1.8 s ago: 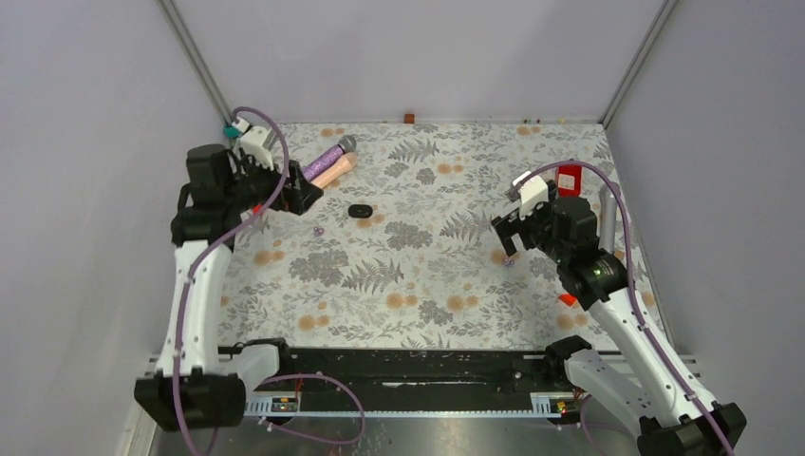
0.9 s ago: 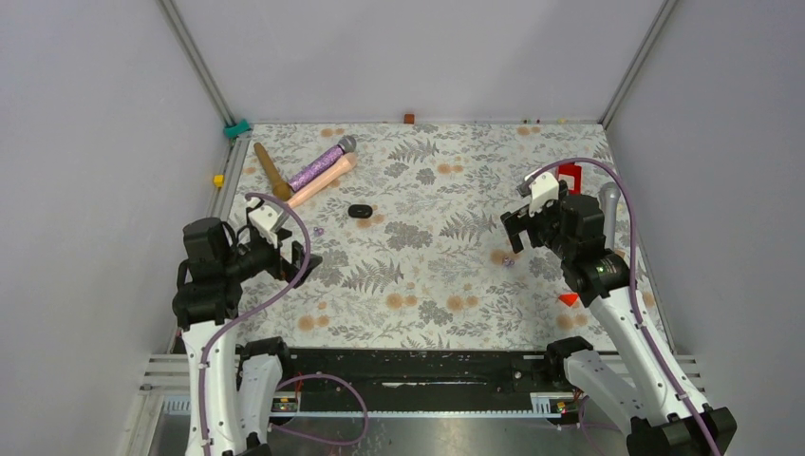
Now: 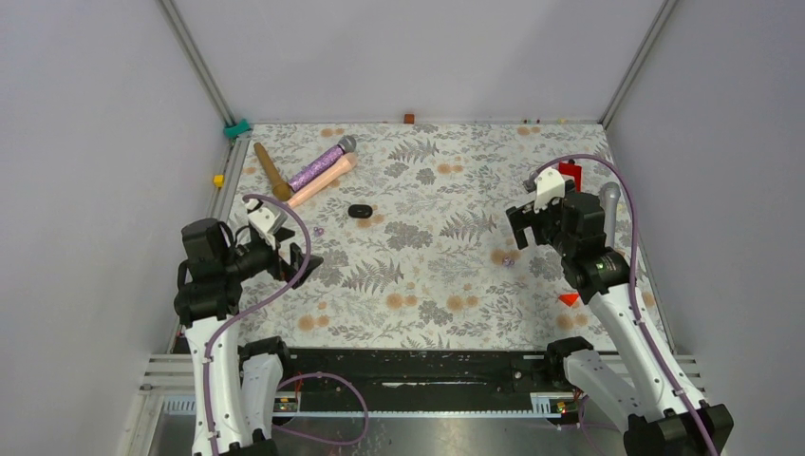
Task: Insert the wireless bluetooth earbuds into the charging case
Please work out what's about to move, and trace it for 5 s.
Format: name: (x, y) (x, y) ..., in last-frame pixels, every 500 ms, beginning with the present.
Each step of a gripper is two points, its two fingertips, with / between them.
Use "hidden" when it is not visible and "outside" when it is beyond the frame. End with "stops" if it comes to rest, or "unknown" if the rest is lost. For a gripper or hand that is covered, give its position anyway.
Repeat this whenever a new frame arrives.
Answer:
robot's right gripper: (515, 221)/(551, 204) (528, 218)/(565, 204) (545, 191)/(583, 181) (550, 209)/(583, 208) (553, 219)/(585, 220) (550, 225)/(581, 228) (549, 226)/(574, 228) (548, 224)/(573, 226) (555, 216)/(578, 217) (554, 222)/(572, 223) (547, 221)/(567, 221)

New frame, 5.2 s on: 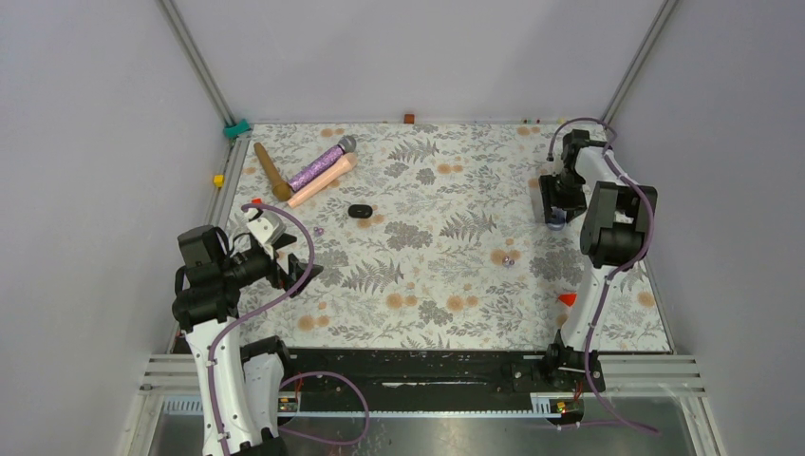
lavender earbud charging case: (556, 218) (555, 218) (553, 218) (552, 218) (549, 218) (527, 220) (491, 223) (443, 246) (427, 256) stops
robot's right gripper: (547, 222)/(567, 221) (550, 220)/(565, 219) (543, 221)/(564, 219) (544, 219)/(563, 218) (543, 220)/(558, 218) (529, 232)/(543, 226) (486, 228)/(498, 219) (432, 258)/(441, 246) (424, 273)/(439, 246) (415, 247)/(431, 228) (420, 252)/(432, 242)

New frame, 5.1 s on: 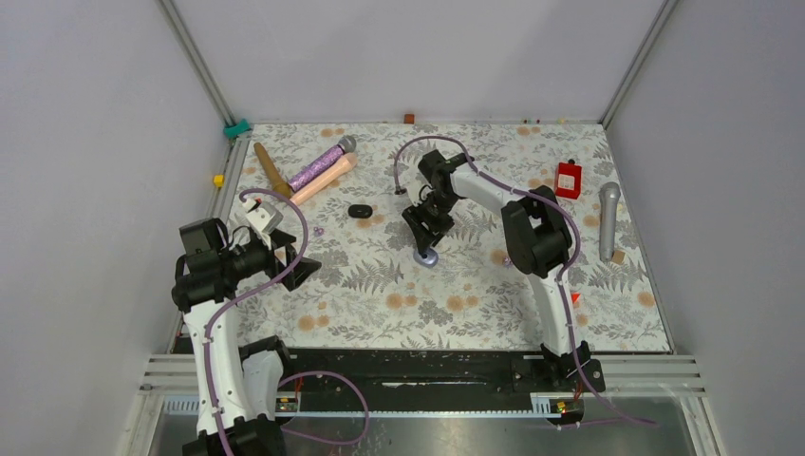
lavender earbud charging case: (426, 257) (427, 258) (427, 259) (427, 260) (420, 244) (429, 238) (436, 235) (431, 240) (423, 241) stops
robot's left gripper: (296, 238)/(321, 262) (296, 238)/(321, 262) (296, 238)/(321, 262) (296, 238)/(321, 262) (297, 238)/(321, 261) (319, 223)/(336, 258) (389, 232)/(387, 272) (410, 224)/(409, 262) (421, 232)/(420, 264) (428, 248)/(425, 276) (428, 253)/(426, 268)
robot's right gripper: (421, 254)/(432, 246) (424, 257)/(432, 251) (422, 263)/(432, 255) (424, 270)/(430, 264) (421, 253)/(425, 247) (431, 233)/(434, 222) (437, 248)/(438, 236) (430, 254)/(431, 242) (421, 252)/(422, 242) stops

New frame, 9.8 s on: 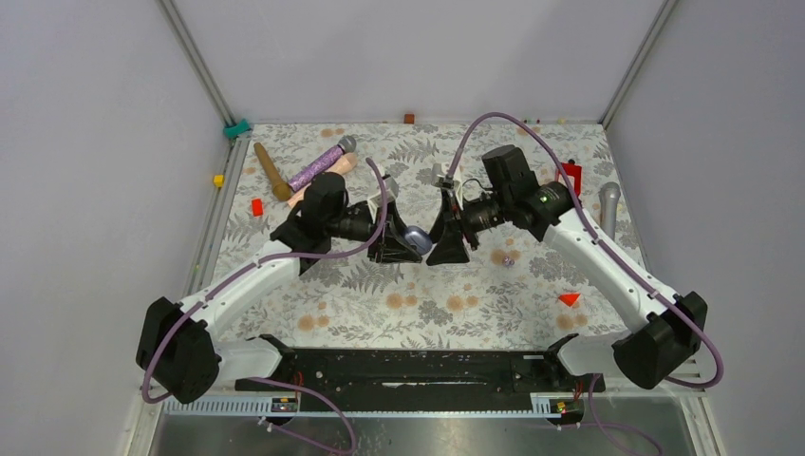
robot's left gripper: (423, 248)/(423, 257) (425, 248)/(424, 256) (424, 247)/(423, 259) (423, 247)/(422, 266) (425, 258)/(424, 275) (425, 260)/(424, 271) (425, 262)/(424, 270) (425, 262)/(424, 270) (425, 261)/(424, 269) (425, 262)/(424, 270) (424, 253)/(424, 262)
robot's right gripper: (426, 261)/(425, 243) (421, 254)/(422, 238) (424, 253)/(424, 243) (430, 255)/(430, 245) (431, 259)/(431, 250) (429, 264)/(429, 254) (430, 266)/(429, 254) (425, 264)/(426, 241) (423, 254)/(428, 232) (430, 243)/(437, 219) (451, 225)/(467, 194)

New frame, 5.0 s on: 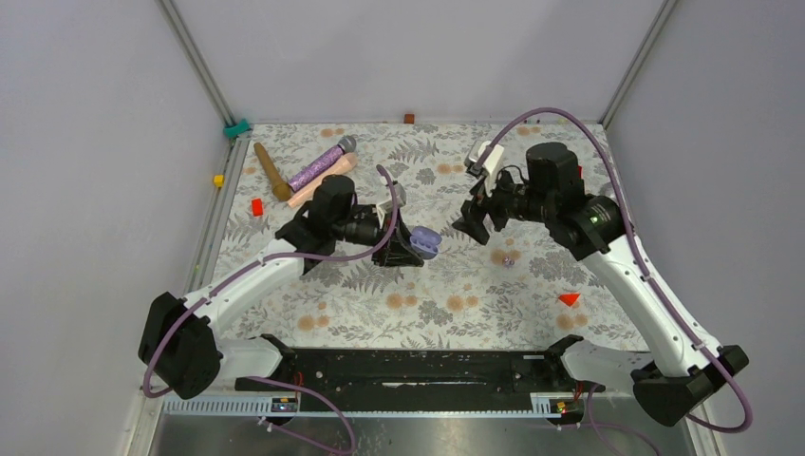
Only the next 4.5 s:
lavender earbud charging case: (424, 242) (415, 234) (401, 244) (387, 254) (382, 259) stops
robot's left gripper: (424, 253)/(424, 261) (414, 243)/(415, 253) (393, 256)/(392, 267) (383, 269)/(383, 281) stops
robot's right gripper: (453, 223)/(470, 192) (487, 258)/(504, 232) (490, 260)/(505, 238) (492, 260)/(505, 243) (499, 272)/(509, 258) (500, 274)/(510, 261) (497, 272)/(507, 259) (498, 270)/(508, 257) (503, 265)/(511, 255) (508, 260)/(511, 256)

